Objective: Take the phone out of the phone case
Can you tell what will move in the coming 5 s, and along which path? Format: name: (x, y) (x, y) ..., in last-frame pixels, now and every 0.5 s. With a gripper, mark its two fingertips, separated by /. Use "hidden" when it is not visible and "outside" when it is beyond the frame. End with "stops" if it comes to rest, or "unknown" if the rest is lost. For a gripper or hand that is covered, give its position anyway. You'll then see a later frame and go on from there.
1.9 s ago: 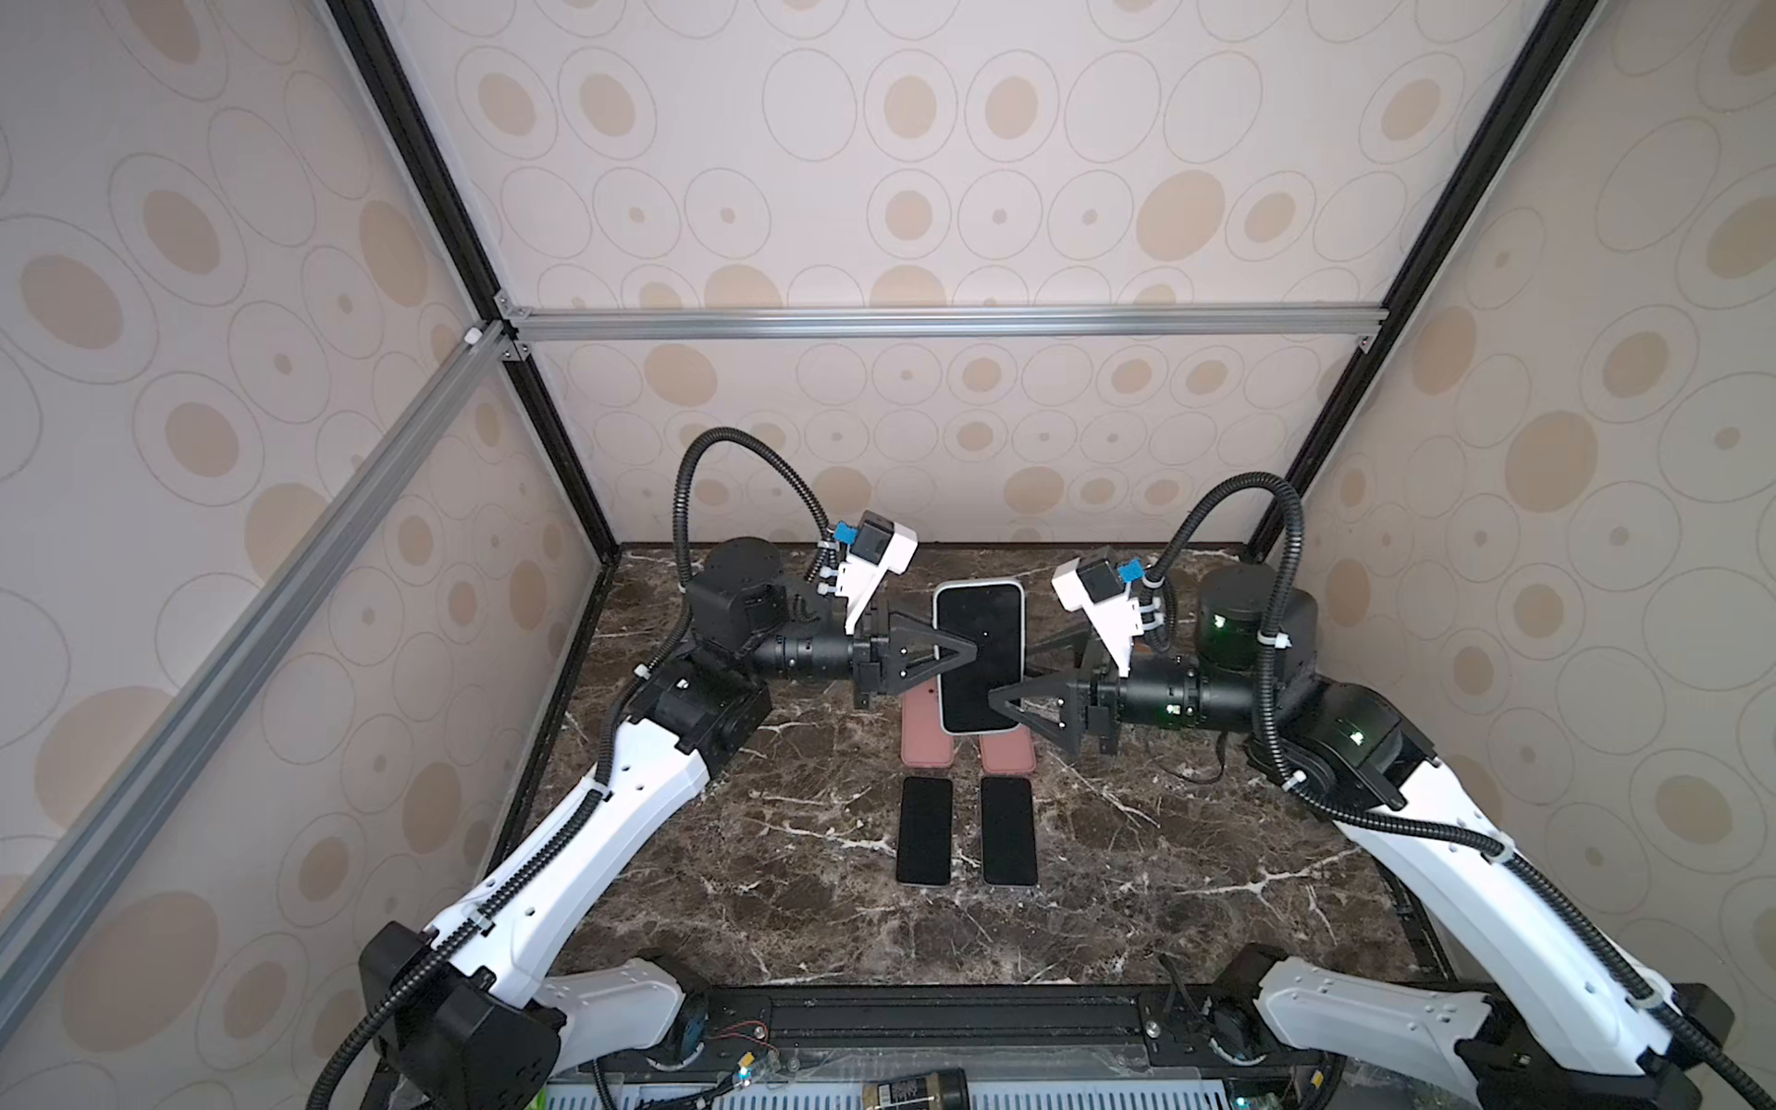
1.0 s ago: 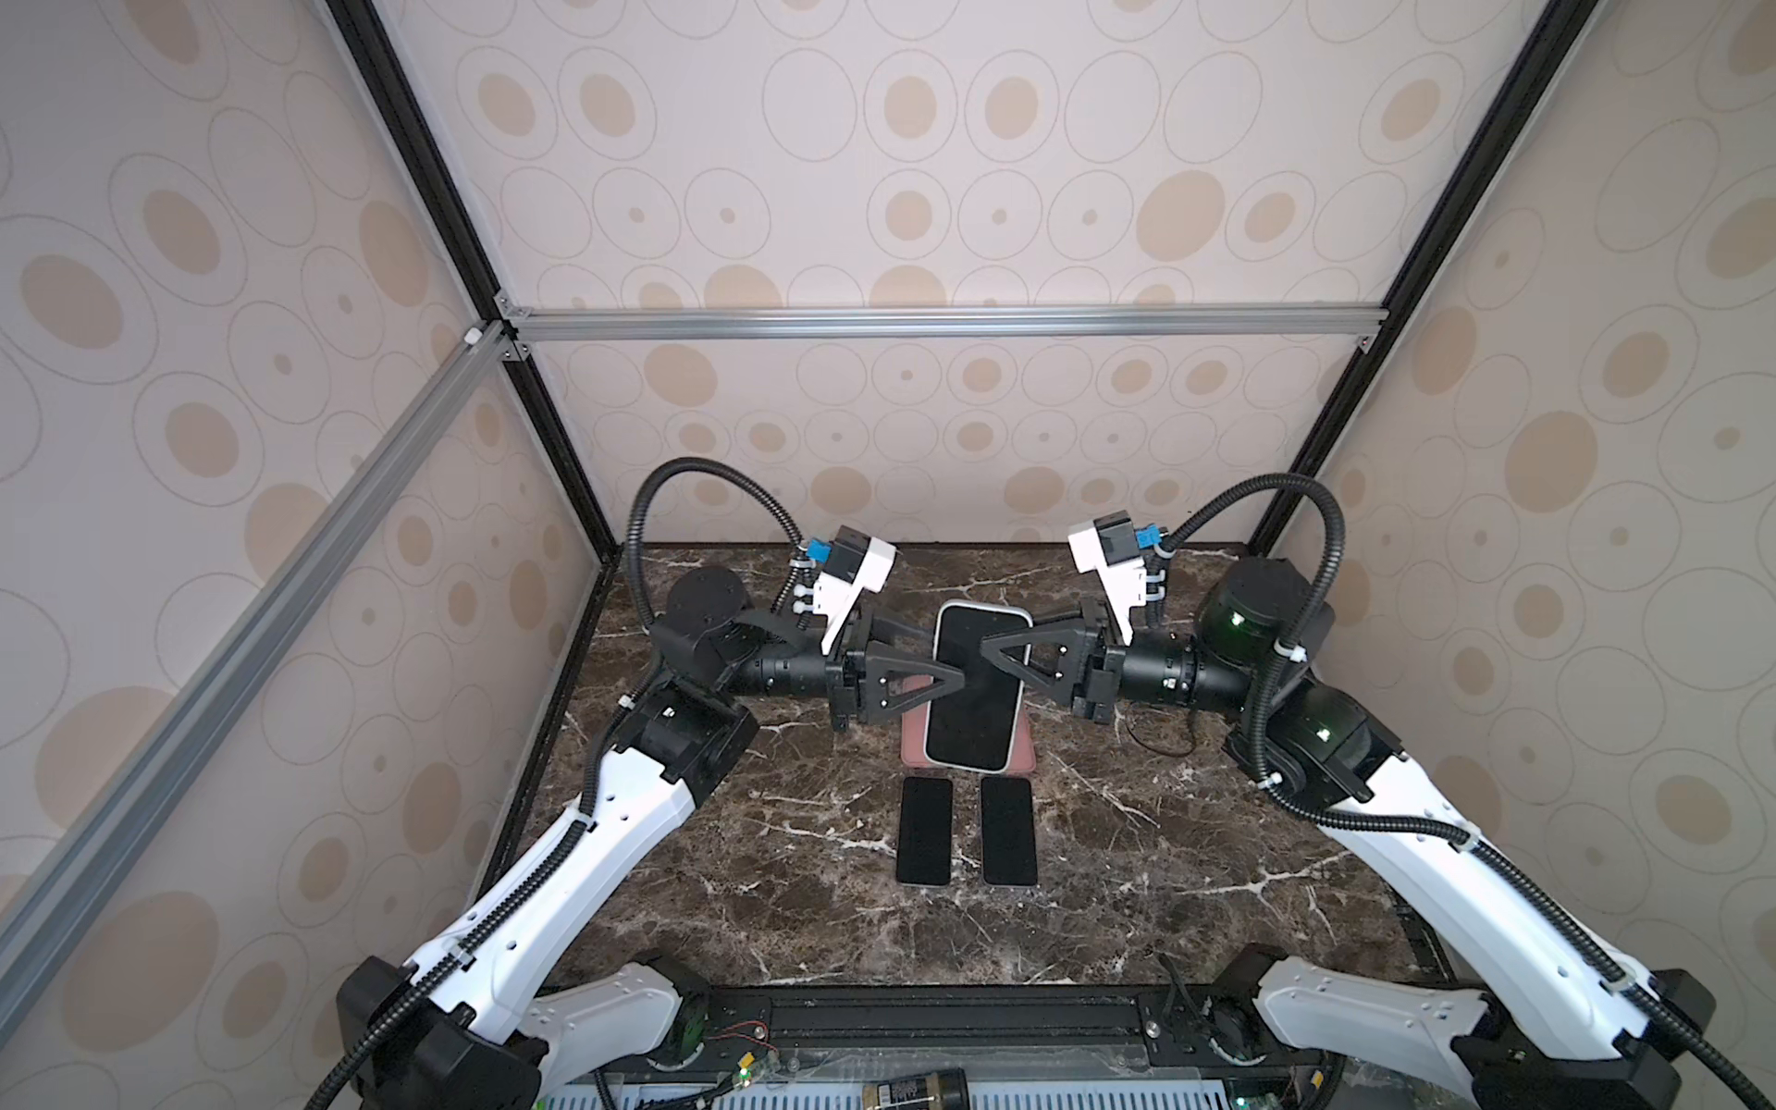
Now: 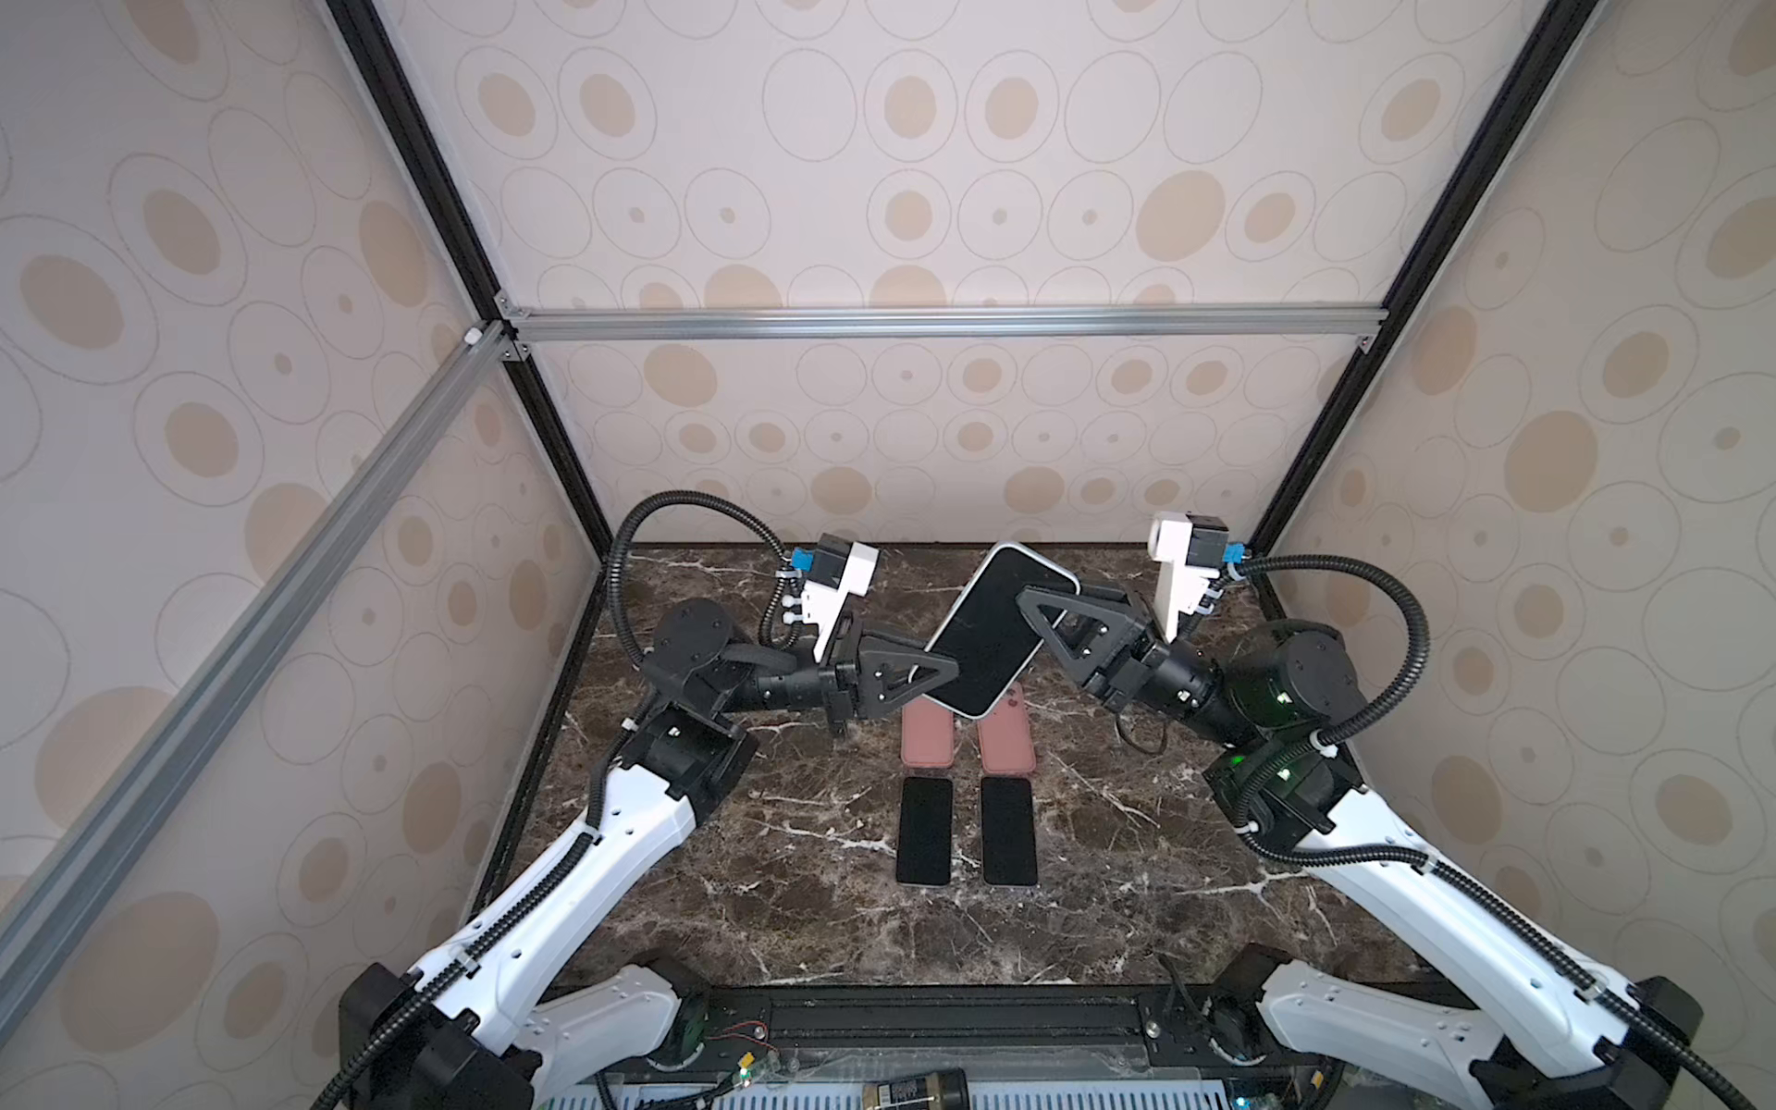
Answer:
black-screen phone with purple edge: (996, 630) (995, 645) (986, 664) (981, 681) (982, 683) (982, 683) (979, 682) (970, 674) (964, 671) (941, 644) (941, 630)
light blue phone case: (996, 630) (994, 644) (985, 662) (978, 678) (980, 680) (980, 680) (976, 679) (968, 671) (962, 666) (938, 638) (940, 628)
robot's left gripper: (955, 659)/(955, 666) (951, 669)/(953, 677) (944, 691)/(946, 700) (936, 699)/(938, 709) (937, 698)/(939, 708) (938, 697)/(940, 707) (932, 692)/(935, 701) (922, 681)/(925, 691) (918, 676)/(922, 687) (911, 654)/(915, 664) (904, 667)/(910, 675)
robot's right gripper: (1023, 593)/(1022, 582) (1064, 584)/(1105, 536) (1002, 652)/(1017, 602) (992, 645)/(993, 618) (989, 642)/(987, 618) (986, 637)/(984, 623) (980, 635)/(979, 625) (975, 627)/(973, 619) (972, 624)/(970, 618) (971, 614)/(971, 610) (1047, 591)/(1063, 559)

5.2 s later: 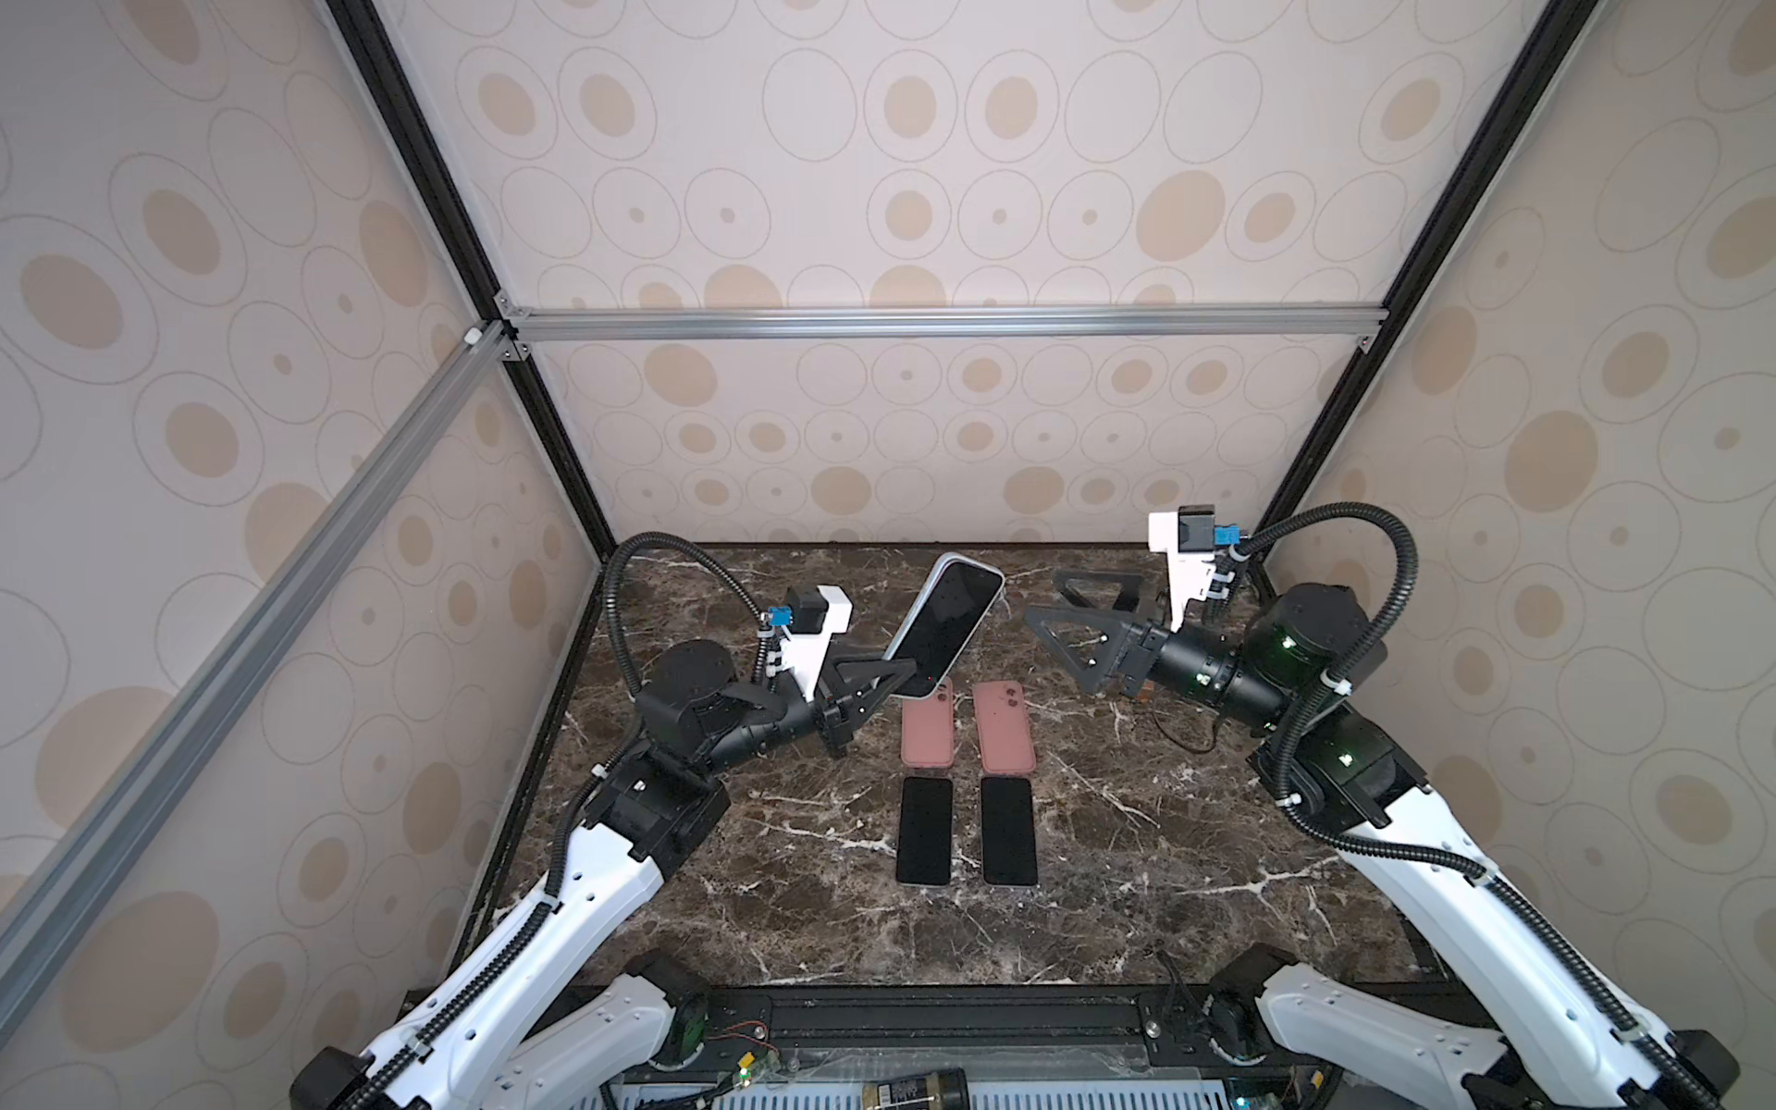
black-screen phone with purple edge: (941, 624) (949, 613) (949, 618) (949, 622) (949, 626) (949, 627) (982, 634) (977, 653) (968, 660) stops
light blue phone case: (941, 624) (949, 613) (949, 618) (949, 622) (949, 626) (949, 627) (982, 632) (977, 650) (968, 658) stops
robot's left gripper: (907, 656)/(912, 663) (916, 647)/(919, 654) (916, 652)/(917, 659) (918, 659)/(919, 666) (918, 661)/(919, 669) (919, 662)/(920, 670) (887, 586)/(918, 637) (912, 597)/(952, 652) (924, 605)/(956, 646) stops
robot's right gripper: (1028, 610)/(1052, 577) (990, 665)/(993, 622) (964, 703)/(956, 661) (949, 701)/(943, 670) (944, 699)/(940, 675) (941, 689)/(940, 681) (974, 692)/(976, 685) (977, 718)/(980, 710) stops

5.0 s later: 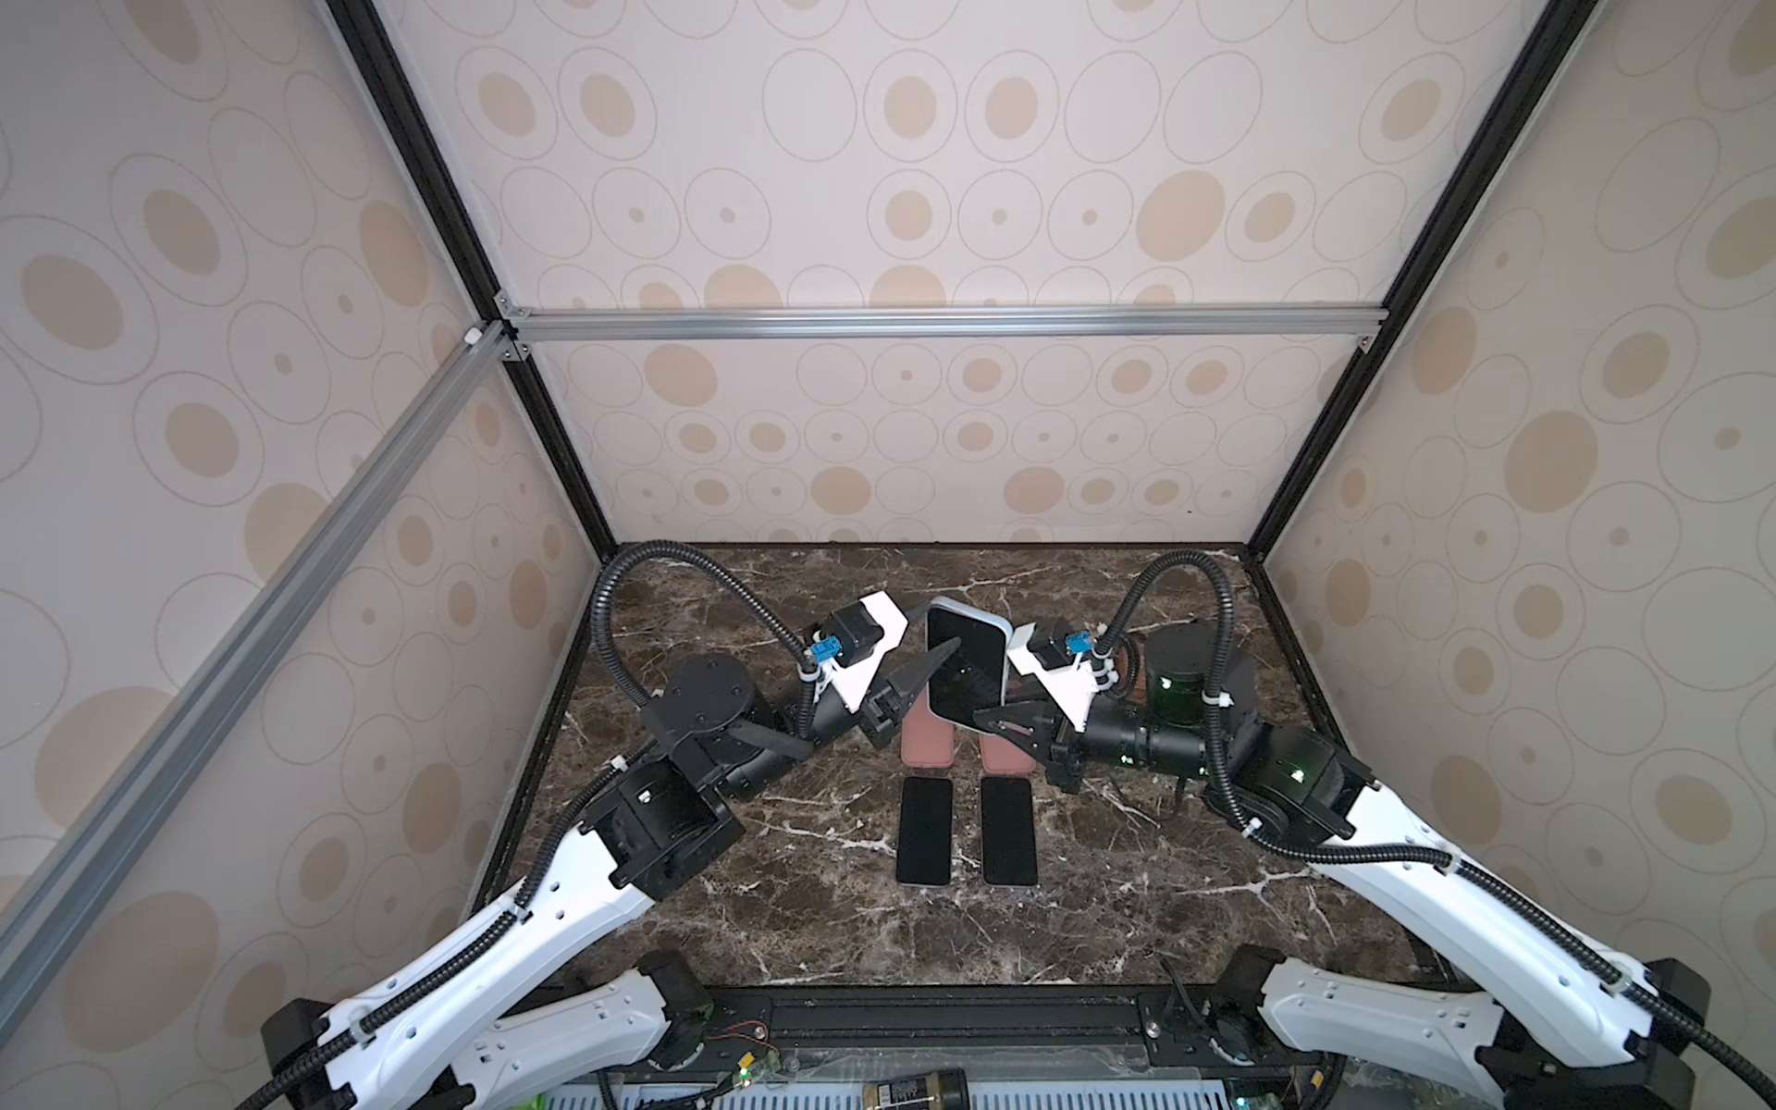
black-screen phone with purple edge: (968, 666) (968, 667) (968, 670) (968, 678) (968, 695) (968, 713) (970, 718) (967, 705) (957, 704) (935, 703) (913, 702)
light blue phone case: (968, 663) (969, 663) (971, 664) (971, 669) (971, 684) (971, 700) (972, 707) (967, 697) (957, 696) (935, 693) (913, 691)
robot's left gripper: (932, 608)/(959, 642) (934, 609)/(960, 641) (943, 611)/(967, 640) (947, 618)/(970, 647) (951, 628)/(970, 659) (956, 662)/(966, 697) (958, 695)/(958, 735) (952, 687)/(953, 716) (951, 693)/(952, 705) (945, 692)/(947, 701) (912, 692)/(916, 700)
robot's right gripper: (977, 715)/(980, 708) (976, 717)/(979, 709) (979, 718)/(982, 710) (982, 721)/(984, 713) (983, 732)/(985, 723) (989, 748)/(991, 739) (991, 753)/(991, 744) (979, 739)/(979, 730) (979, 743)/(979, 734) (983, 741)/(984, 711) (1000, 655)/(1017, 610)

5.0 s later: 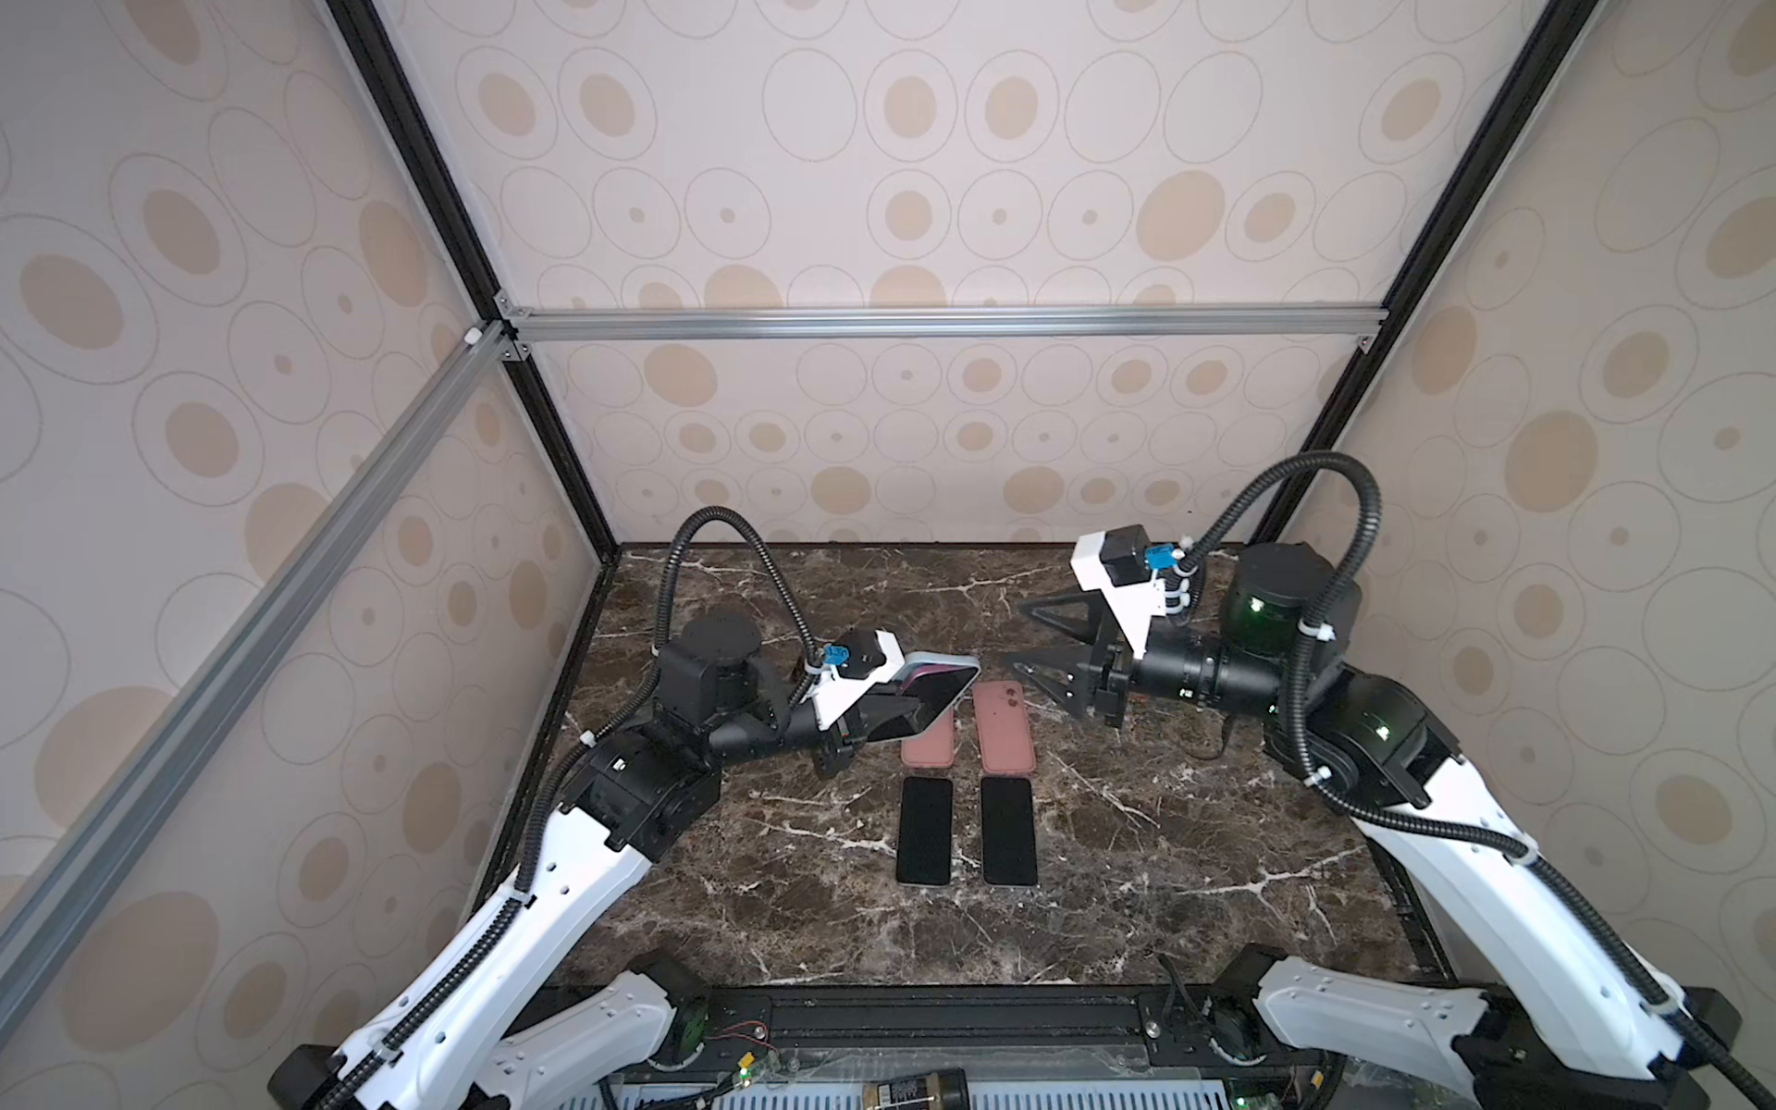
black-screen phone with purple edge: (913, 702) (913, 713) (913, 722) (915, 726) (914, 729) (913, 730) (917, 731) (921, 736) (932, 751) (932, 751) (908, 737)
light blue phone case: (913, 691) (913, 702) (913, 711) (915, 713) (914, 715) (913, 716) (917, 718) (922, 723) (941, 731) (972, 731) (984, 720)
robot's left gripper: (912, 692)/(916, 700) (912, 708)/(914, 717) (920, 719)/(922, 728) (917, 725)/(920, 735) (910, 725)/(912, 734) (908, 727)/(911, 736) (908, 727)/(910, 735) (919, 734)/(921, 743) (935, 755)/(936, 765) (933, 731)/(935, 740) (908, 723)/(914, 728)
robot's right gripper: (1000, 655)/(1017, 610) (941, 689)/(951, 645) (929, 694)/(940, 653) (936, 698)/(945, 656) (930, 702)/(938, 669) (926, 707)/(934, 677) (926, 705)/(930, 693) (938, 697)/(941, 691) (972, 696)/(973, 691) (1002, 683)/(1006, 679) (1035, 675)/(1040, 673)

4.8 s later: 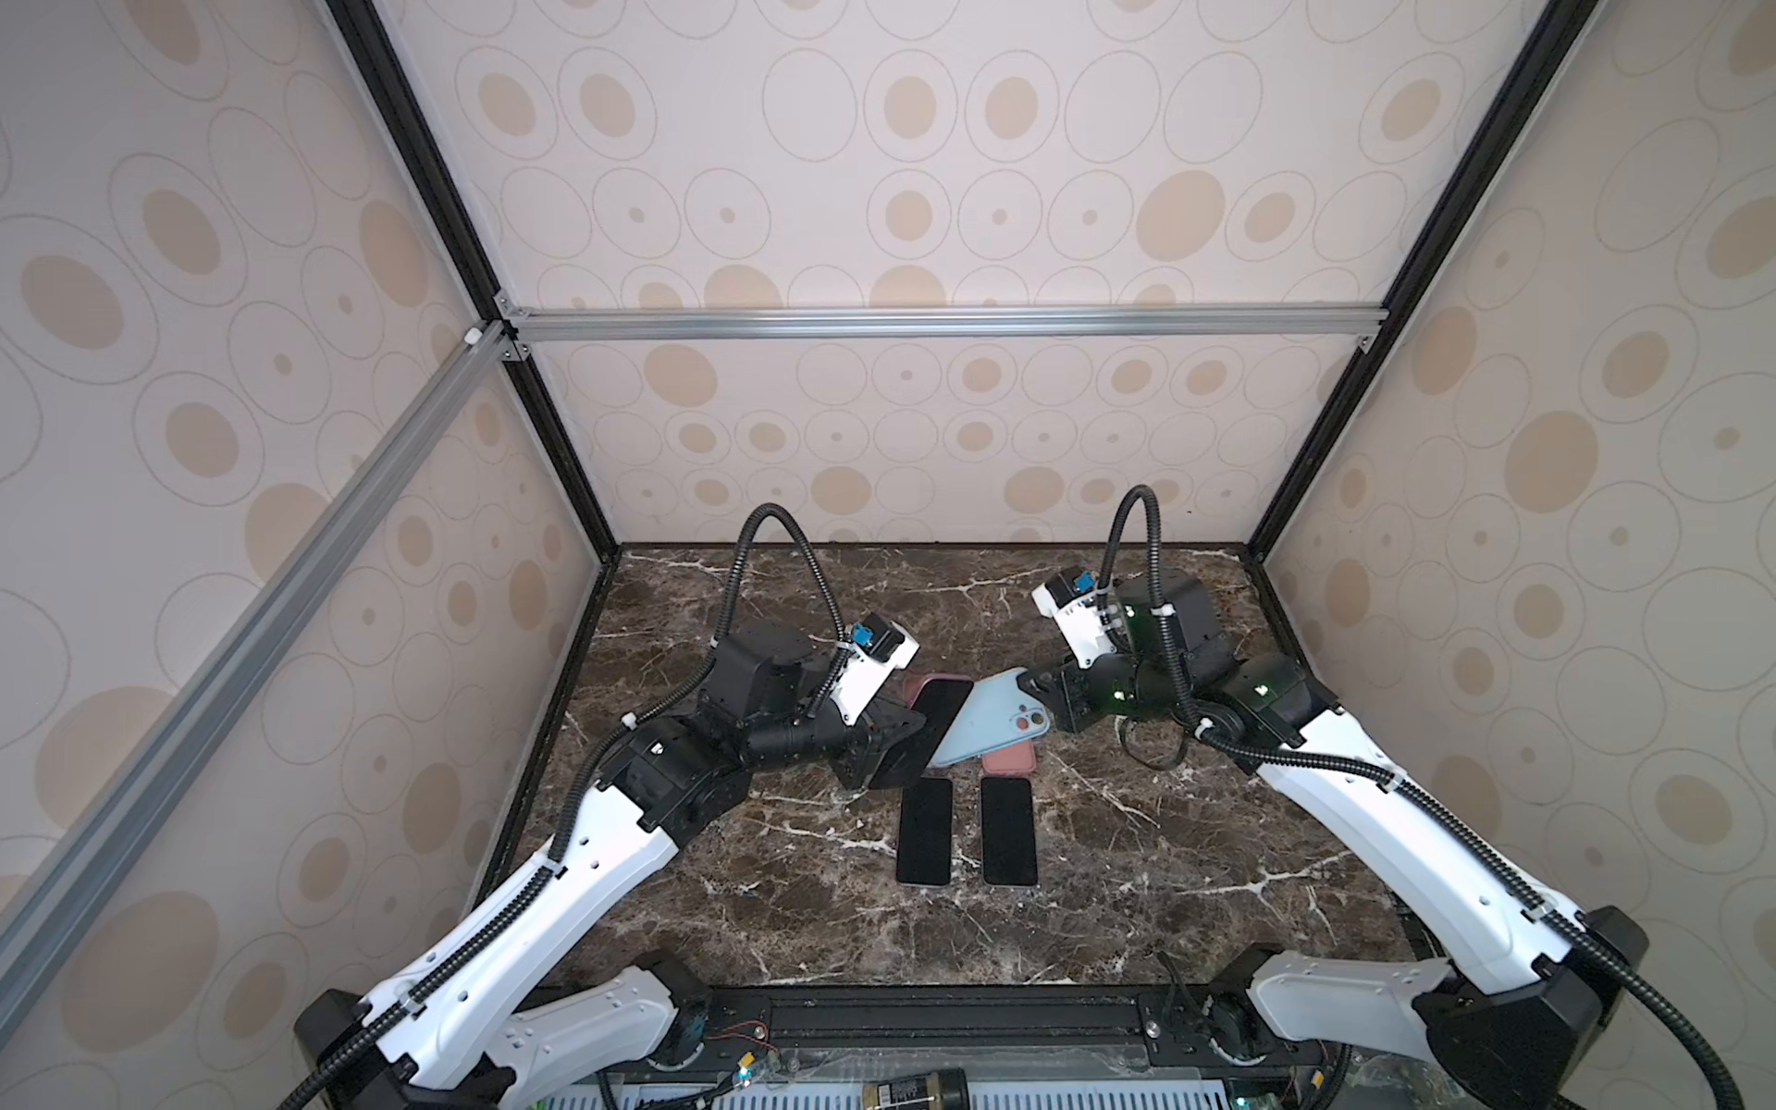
black-screen phone with purple edge: (919, 733) (893, 743) (870, 766) (853, 798) (846, 810) stops
light blue phone case: (985, 721) (983, 718) (968, 733) (953, 772) (941, 777) (932, 788) (928, 794) stops
robot's left gripper: (918, 715)/(923, 721) (896, 716)/(902, 719) (860, 742)/(867, 744) (846, 778)/(851, 777) (836, 789)/(841, 787) (832, 796)/(837, 794) (833, 803)/(838, 801) (837, 793)/(841, 791) (838, 792)/(843, 790) (833, 794)/(848, 788) (817, 800)/(848, 788)
robot's right gripper: (1020, 681)/(1025, 679) (1043, 658)/(1050, 658) (995, 705)/(1000, 705) (989, 743)/(995, 743) (979, 751)/(985, 751) (967, 762)/(973, 763) (960, 766)/(967, 767) stops

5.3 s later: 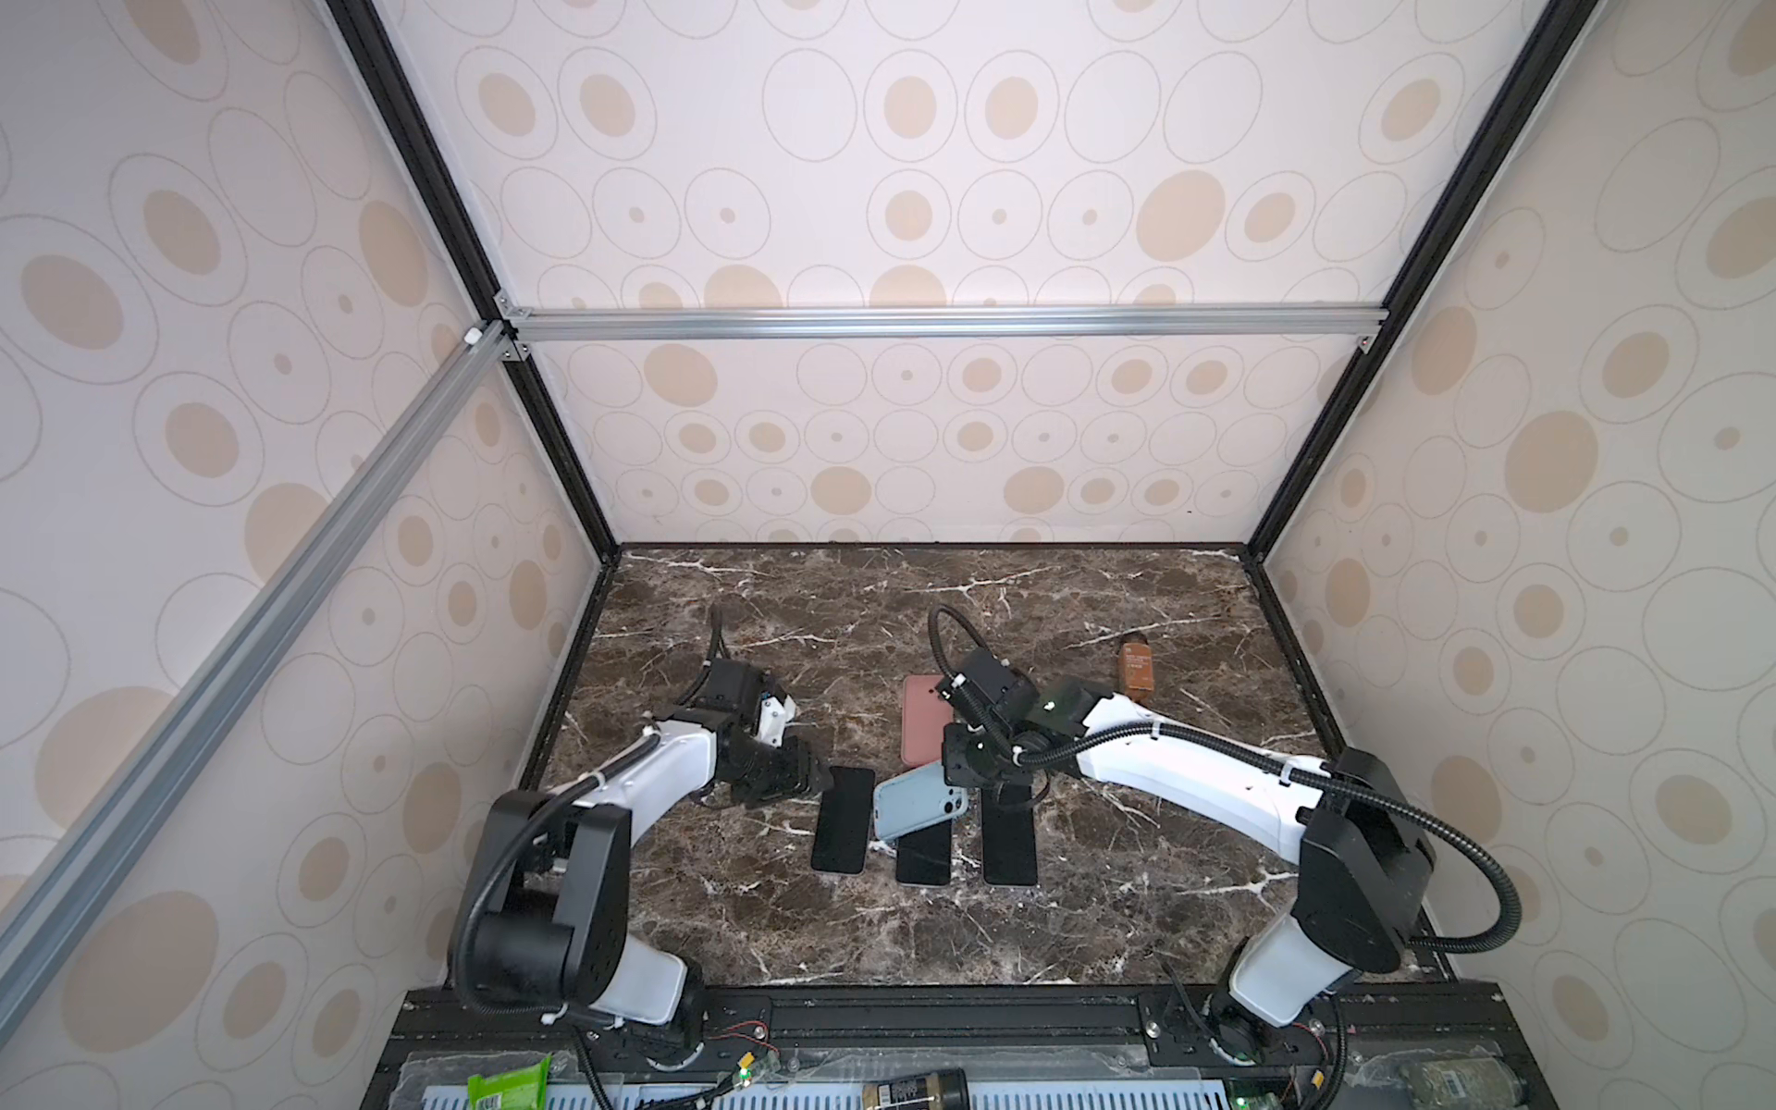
light blue phone case: (921, 799) (931, 739) (964, 745) (992, 751) (996, 763) (1001, 773) (965, 754) (920, 730) (874, 705) stops
robot's left gripper: (794, 793)/(830, 783) (806, 689)/(845, 694) (870, 667)/(909, 690) (936, 707)/(965, 733) (975, 734)/(988, 749) (983, 739)/(987, 743) (972, 731)/(975, 733) (909, 695)/(912, 697) (846, 692)/(849, 691) stops
robot's right gripper: (955, 769)/(961, 769) (975, 701)/(981, 700) (1032, 678)/(1036, 676) (1027, 704)/(1030, 702) (1026, 714)/(1030, 712) (1028, 720)/(1031, 717) (1023, 717)/(1044, 702) (1022, 689)/(1064, 683) (942, 703)/(997, 704) (897, 686)/(956, 688) (880, 686)/(938, 688)

